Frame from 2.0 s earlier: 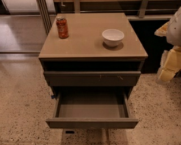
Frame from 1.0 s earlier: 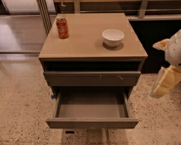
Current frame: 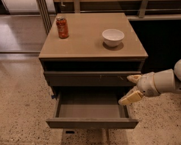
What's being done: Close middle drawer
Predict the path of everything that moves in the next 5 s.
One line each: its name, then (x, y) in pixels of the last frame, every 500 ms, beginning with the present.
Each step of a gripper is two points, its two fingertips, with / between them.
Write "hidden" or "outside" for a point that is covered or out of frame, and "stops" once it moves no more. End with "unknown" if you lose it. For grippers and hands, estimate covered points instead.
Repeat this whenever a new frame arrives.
gray cabinet drawer: (92, 109) (92, 109) (92, 109) (92, 109) (92, 109) (92, 109) (92, 109) (92, 109) (92, 109) (92, 107) (92, 105)
robot gripper: (128, 78)/(120, 103) (126, 83)/(120, 99) (123, 88)/(121, 96) (121, 96)/(121, 98) (118, 108)/(118, 111) (115, 114)/(115, 116) (113, 120)/(113, 122) (112, 122)/(112, 124) (112, 124)/(112, 126) (112, 122)/(113, 124) (114, 117)/(114, 119)

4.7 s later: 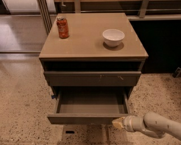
gray cabinet drawer: (92, 106) (92, 104) (92, 101) (92, 100) (92, 97) (92, 97) (92, 96) stops
robot gripper: (113, 121)/(113, 123) (115, 115)/(115, 117) (116, 111)/(116, 113) (116, 108)/(116, 110) (115, 103)/(115, 105) (115, 101)/(115, 102) (115, 99)/(115, 100) (115, 97)/(115, 98) (114, 97)/(115, 99) (114, 100)/(114, 102) (114, 104)/(115, 106)

